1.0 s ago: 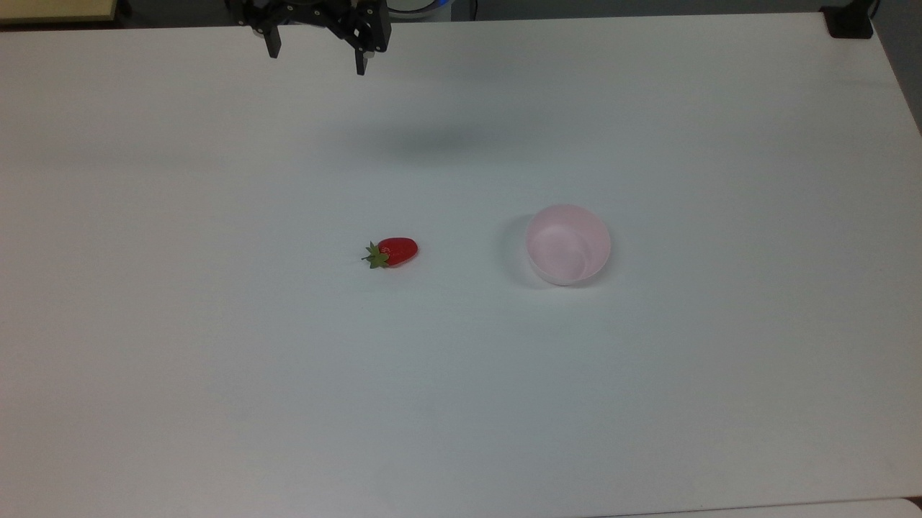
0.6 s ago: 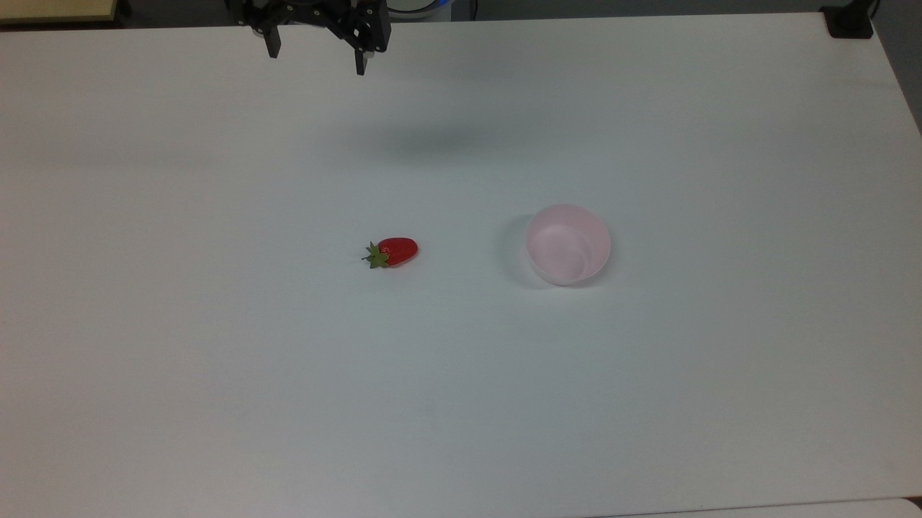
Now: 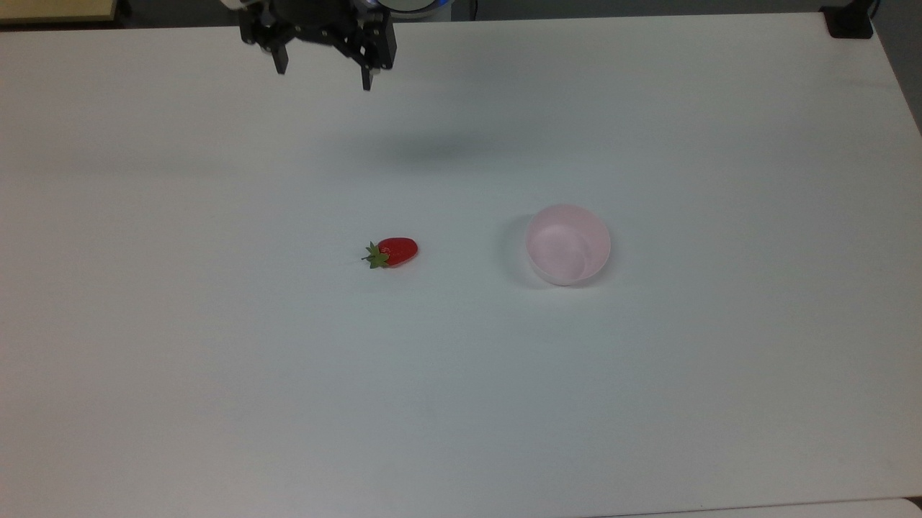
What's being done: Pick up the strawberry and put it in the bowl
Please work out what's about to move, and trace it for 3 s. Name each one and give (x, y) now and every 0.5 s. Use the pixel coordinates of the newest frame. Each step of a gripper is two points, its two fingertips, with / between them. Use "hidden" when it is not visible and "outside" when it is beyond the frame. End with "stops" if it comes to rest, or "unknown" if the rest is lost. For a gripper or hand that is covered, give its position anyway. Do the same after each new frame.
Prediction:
red toy strawberry: (392, 253) (392, 253) (392, 253) (399, 259) (425, 258) (520, 234) (569, 235)
gripper: (288, 71)/(364, 85) (328, 156)/(397, 171) (361, 215)/(414, 238) (390, 248)/(432, 269) (413, 252)/(440, 265) (519, 228)/(549, 238) (530, 218)/(589, 234)

